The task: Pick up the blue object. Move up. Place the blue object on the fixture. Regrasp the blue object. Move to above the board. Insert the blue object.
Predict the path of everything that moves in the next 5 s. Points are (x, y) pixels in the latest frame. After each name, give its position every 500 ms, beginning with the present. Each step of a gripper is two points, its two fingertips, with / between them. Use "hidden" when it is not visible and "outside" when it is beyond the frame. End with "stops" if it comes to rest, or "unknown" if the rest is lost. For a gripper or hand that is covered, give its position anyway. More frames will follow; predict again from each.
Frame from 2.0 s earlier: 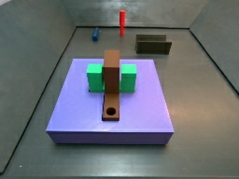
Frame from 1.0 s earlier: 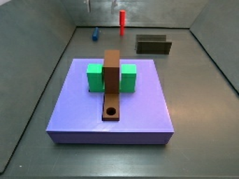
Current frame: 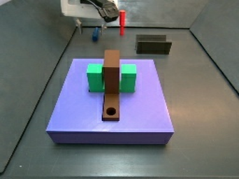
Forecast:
blue peg: (96, 34) (96, 34) (96, 34) (96, 34) (94, 34) (94, 34) (94, 33) (93, 28) (93, 25) (99, 26) (105, 22)
gripper: (102, 35)/(82, 33) (105, 40)/(85, 38) (104, 39)/(85, 37) (104, 39)/(85, 38) (98, 39)/(89, 38) (99, 38)/(90, 37) (97, 38)/(88, 37) (96, 28)/(87, 28) (97, 27)/(87, 26) (104, 28)/(94, 28) (111, 22)/(101, 23)

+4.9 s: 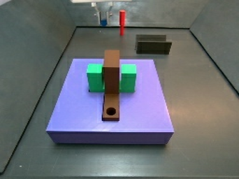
blue peg: (104, 22) (110, 19) (118, 18) (129, 19) (140, 21) (147, 23) (152, 27) (155, 32) (152, 37) stops
gripper: (110, 23)/(99, 24) (116, 20)/(105, 21) (122, 18)/(111, 19) (135, 15)/(124, 17) (148, 19)/(136, 20) (155, 22)/(143, 23) (161, 26)/(150, 27) (161, 30)/(150, 31) (159, 36)/(148, 37) (165, 36)/(141, 39) (165, 36)/(141, 39)

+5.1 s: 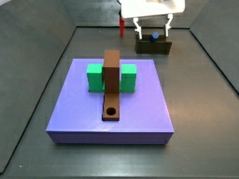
gripper: (165, 36)/(141, 39) (169, 28)/(144, 31) (174, 19)/(147, 24) (176, 16)/(149, 23) (177, 15)/(150, 23) (177, 15)/(151, 23) (177, 17)/(150, 21) (176, 17)/(149, 18) (177, 18)/(150, 18) (174, 22)/(148, 22) (169, 30)/(144, 31)

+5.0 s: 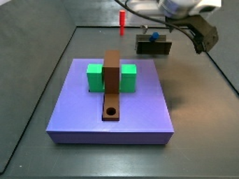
blue peg: (153, 38) (153, 38) (153, 38) (153, 38) (153, 38) (154, 34) (156, 21) (159, 9) hidden hidden hidden
gripper: (169, 30)/(144, 31) (171, 32)/(147, 34) (167, 35)/(144, 36) (165, 36)/(142, 38) (159, 36)/(149, 36) (159, 37)/(148, 37) (159, 38)/(149, 38) (162, 22)/(151, 22) outside outside outside

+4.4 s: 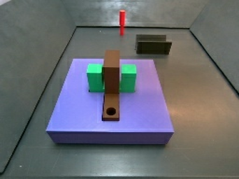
blue peg: hidden hidden hidden hidden (111, 4) (110, 36) (110, 68) (110, 84) (111, 94) (113, 100) (110, 103)
gripper: outside outside outside outside outside (125, 15)/(93, 15) (122, 55)/(96, 58) (119, 78)/(96, 80) (124, 83)/(100, 86) (125, 92)/(104, 94) (118, 96)/(98, 97)

